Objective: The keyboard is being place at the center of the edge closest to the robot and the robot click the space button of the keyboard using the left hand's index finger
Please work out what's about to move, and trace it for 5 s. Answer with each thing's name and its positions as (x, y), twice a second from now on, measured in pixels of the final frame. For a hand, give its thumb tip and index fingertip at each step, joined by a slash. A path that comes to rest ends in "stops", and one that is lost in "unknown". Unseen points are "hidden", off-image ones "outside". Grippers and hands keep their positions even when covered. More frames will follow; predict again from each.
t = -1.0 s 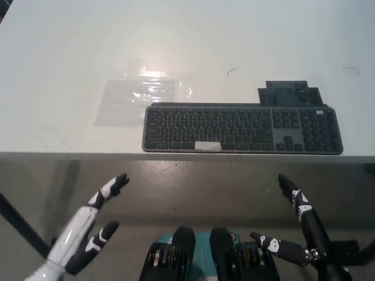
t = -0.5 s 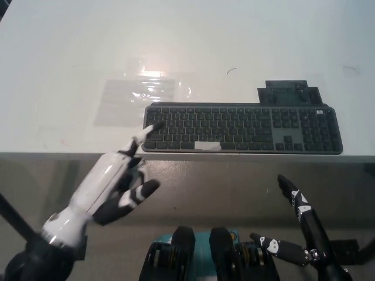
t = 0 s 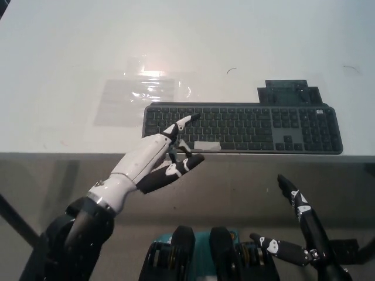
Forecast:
left robot hand: (202, 157)/(199, 115) (209, 153)/(200, 122) (216, 159)/(205, 133) (223, 167)/(212, 148) (226, 160)/(215, 141) (228, 166)/(217, 142) (227, 169)/(217, 142) (234, 193)/(228, 154) (224, 215)/(230, 147) (146, 257)/(167, 176) (126, 240)/(142, 189)
right robot hand: (251, 235)/(279, 176) (250, 236)/(278, 176) (250, 236)/(278, 175) (250, 232)/(277, 171) (249, 229)/(276, 167) (248, 226)/(275, 163) (247, 222)/(274, 159) (248, 224)/(275, 162) (248, 228)/(275, 167) (248, 232)/(275, 171) (248, 233)/(275, 172)

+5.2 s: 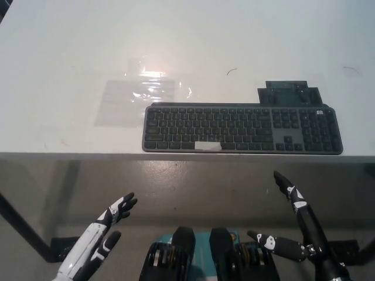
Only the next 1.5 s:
left robot hand: (118, 233)/(132, 194) (113, 231)/(129, 199) (109, 232)/(126, 203) (108, 232)/(124, 203)
right robot hand: (248, 233)/(275, 172) (248, 237)/(275, 176) (248, 239)/(275, 179) (248, 241)/(274, 180)

